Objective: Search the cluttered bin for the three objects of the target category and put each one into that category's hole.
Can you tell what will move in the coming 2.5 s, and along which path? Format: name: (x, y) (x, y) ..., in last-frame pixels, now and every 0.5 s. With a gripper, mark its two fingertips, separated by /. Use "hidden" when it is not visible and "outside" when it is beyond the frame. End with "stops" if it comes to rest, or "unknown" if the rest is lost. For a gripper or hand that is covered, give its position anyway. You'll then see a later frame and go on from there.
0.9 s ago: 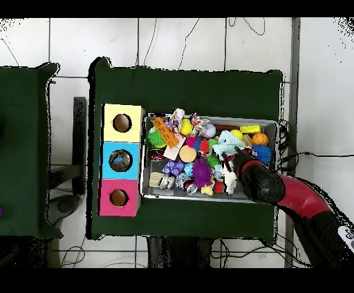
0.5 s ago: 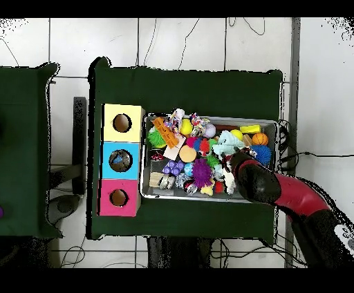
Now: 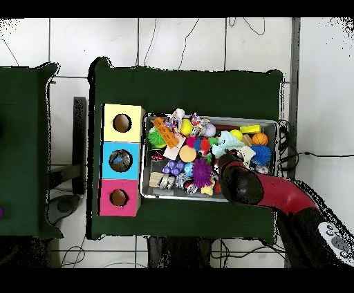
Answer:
purple spiky ball: (202, 173) (200, 174) (194, 174) (191, 175) (197, 173) (200, 172)
gripper: (217, 155)/(226, 149) (210, 163)/(219, 158) (205, 169)/(214, 164) (195, 172)/(205, 168) (202, 169)/(212, 165) (210, 167)/(220, 163)

